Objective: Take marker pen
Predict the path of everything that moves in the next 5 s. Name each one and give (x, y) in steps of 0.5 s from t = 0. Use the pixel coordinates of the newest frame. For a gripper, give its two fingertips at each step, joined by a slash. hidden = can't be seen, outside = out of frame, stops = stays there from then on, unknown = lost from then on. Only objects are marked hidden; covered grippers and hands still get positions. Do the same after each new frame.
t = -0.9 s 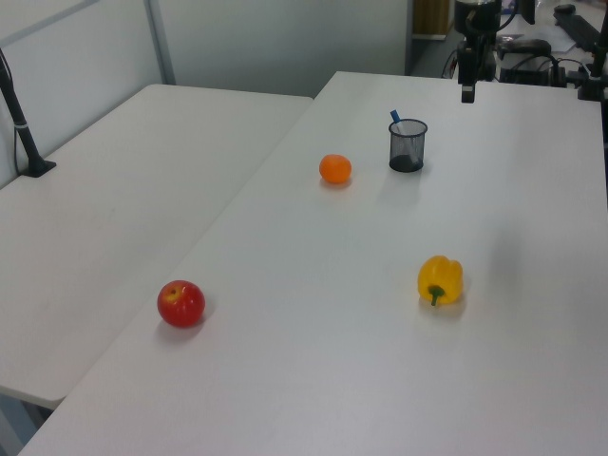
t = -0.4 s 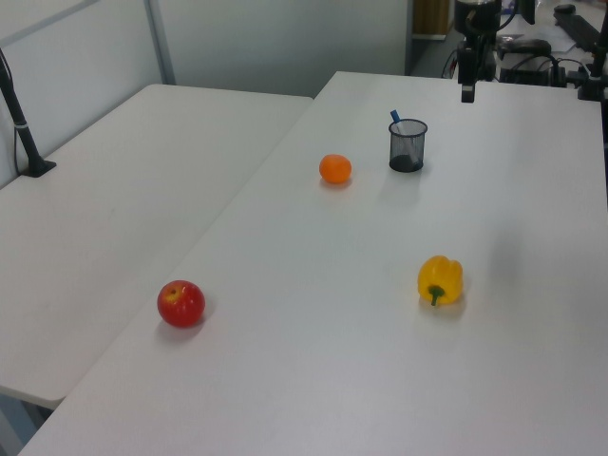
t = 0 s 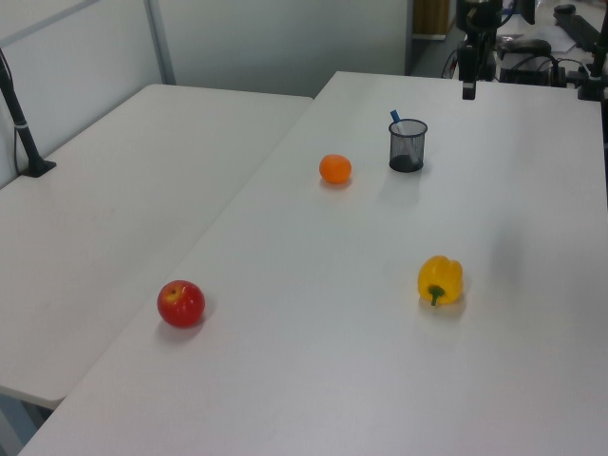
blue and white marker pen: (405, 138) (405, 138) (405, 138) (405, 138) (405, 138) (405, 138) (405, 137) (403, 131) (402, 110) (403, 79) (415, 119)
gripper: (479, 77)/(468, 98) (488, 67)/(477, 86) (462, 68)/(447, 86) (432, 80)/(412, 97) (409, 101)/(390, 115) (399, 109)/(388, 117) (397, 114)/(390, 120) (393, 111)/(389, 114) (391, 86)/(387, 89) (395, 49)/(391, 52) (397, 91)/(393, 94)

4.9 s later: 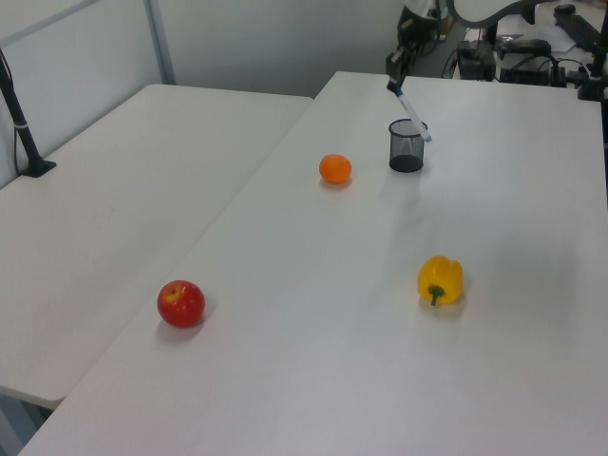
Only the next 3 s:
blue and white marker pen: (412, 114) (440, 155) (439, 188) (432, 220) (424, 244) (427, 237) (425, 242)
gripper: (395, 85)/(391, 88) (415, 133)/(412, 137) (417, 168)/(414, 172) (409, 191)/(407, 197) (410, 175)/(400, 195) (432, 124)/(419, 146) (477, 67)/(465, 88)

